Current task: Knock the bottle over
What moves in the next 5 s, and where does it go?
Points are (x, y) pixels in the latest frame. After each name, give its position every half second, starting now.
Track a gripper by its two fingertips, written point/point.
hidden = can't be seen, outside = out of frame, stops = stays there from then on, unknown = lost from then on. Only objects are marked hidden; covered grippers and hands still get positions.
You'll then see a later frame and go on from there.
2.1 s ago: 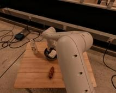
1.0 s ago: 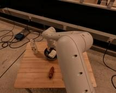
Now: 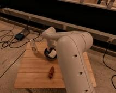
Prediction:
clear plastic bottle: (34, 47) (34, 47) (34, 47) (34, 47) (34, 47) (34, 47) (34, 47) (34, 47) (34, 47) (33, 49) (34, 49)
robot's right gripper: (49, 51)/(58, 51) (49, 50)/(58, 50) (48, 44)/(57, 44) (44, 41)/(53, 40) (38, 39)/(48, 37) (34, 39)/(43, 37) (32, 39)/(41, 37) (33, 40)/(42, 38) (35, 42)/(45, 41) (35, 46)/(45, 44) (37, 48)/(46, 46)

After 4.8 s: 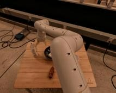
clear plastic bottle: (34, 49) (34, 49) (34, 49) (34, 49) (34, 49) (34, 50) (34, 50) (34, 52) (34, 58) (34, 66) (34, 84)
robot's right gripper: (36, 47)/(46, 46) (38, 47)/(47, 46) (39, 43)/(48, 42) (37, 42)/(46, 40) (34, 42)/(43, 41) (33, 43)/(42, 42) (32, 46)/(41, 44) (31, 48)/(41, 47) (31, 52)/(41, 51) (30, 60)/(40, 59) (34, 69)/(45, 68)

